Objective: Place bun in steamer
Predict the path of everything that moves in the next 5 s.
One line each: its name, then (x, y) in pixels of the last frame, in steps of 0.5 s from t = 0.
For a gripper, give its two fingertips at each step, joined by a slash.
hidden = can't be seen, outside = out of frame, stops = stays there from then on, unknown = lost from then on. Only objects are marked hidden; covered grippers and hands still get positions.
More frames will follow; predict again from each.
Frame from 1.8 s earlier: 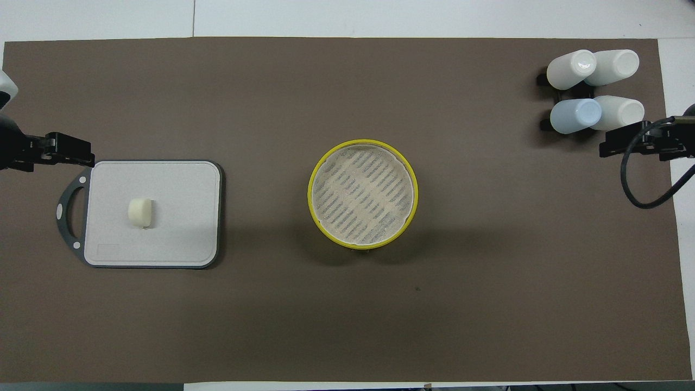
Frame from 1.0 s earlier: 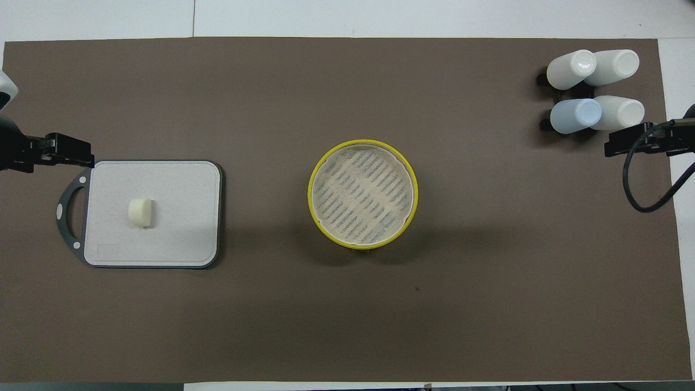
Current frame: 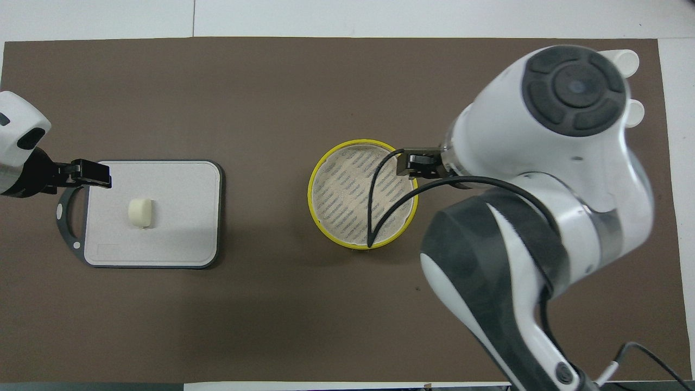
white bun: (140, 212) (140, 212) (140, 212) (140, 212) (140, 212) (140, 212) (139, 213) (137, 206) (193, 188) (263, 184) hidden
yellow-rimmed steamer lid: (363, 194) hidden hidden (363, 194) (363, 194) (365, 195) (385, 185) hidden (585, 111) (599, 108) (605, 108)
robot's left gripper: (104, 181)/(52, 187) (129, 193)/(83, 199) (140, 197)/(98, 203) (144, 203)/(103, 210) (151, 207)/(111, 213) (155, 209)/(118, 215) (148, 212)/(132, 215) (145, 207)/(130, 209) (184, 181)/(168, 186) (291, 178)/(275, 184) (367, 192)/(351, 198)
robot's right gripper: (467, 177)/(413, 173) (384, 180)/(337, 169) (338, 182)/(293, 173) (337, 193)/(295, 188) (331, 199)/(295, 196) (315, 200)/(310, 199) (324, 189)/(320, 189) (422, 139)/(417, 139) (497, 119)/(492, 119) (554, 113)/(549, 114) (553, 115)/(548, 115)

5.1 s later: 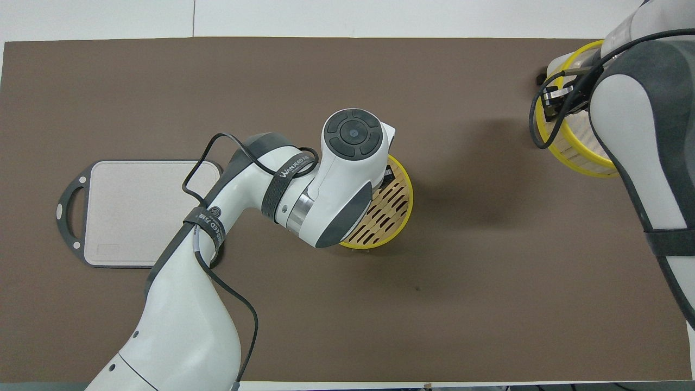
yellow-rimmed steamer lid: (605, 109) (605, 110) (599, 111) (597, 112) (574, 120) (534, 133) (421, 172) (367, 182) (367, 188) (364, 193) (363, 194)
robot's left gripper: (367, 191)/(351, 198) (364, 192)/(348, 198) (368, 194)/(349, 201) (372, 182)/(335, 196) (287, 128)/(246, 155) (152, 115)/(105, 143) (101, 139)/(48, 160) (92, 170)/(37, 186) (89, 182)/(34, 195) (91, 180)/(36, 193) (97, 173)/(42, 185)
robot's right gripper: (553, 115)/(548, 116) (553, 117)/(548, 117) (544, 114)/(539, 115) (542, 115)/(537, 115) (536, 116)/(531, 116) (425, 142)/(420, 142) (334, 170)/(330, 170) (314, 170)/(310, 169) (317, 178)/(313, 177) (312, 188)/(308, 187) (312, 187)/(308, 186)

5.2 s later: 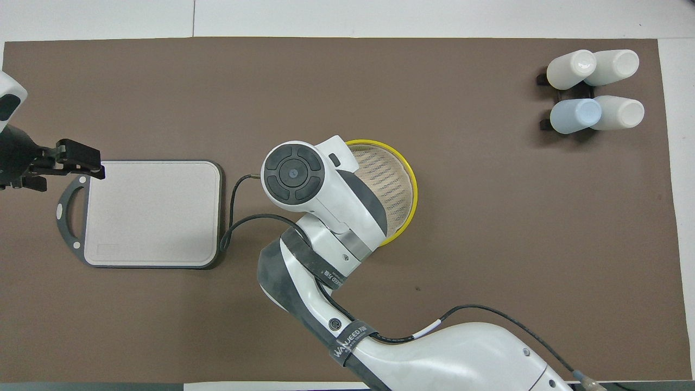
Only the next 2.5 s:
robot's right gripper: (315, 189)/(304, 186) (362, 170)/(316, 164) (513, 133)/(458, 142) (621, 159)/(563, 164) (656, 166)/(598, 170) (664, 169)/(606, 172)

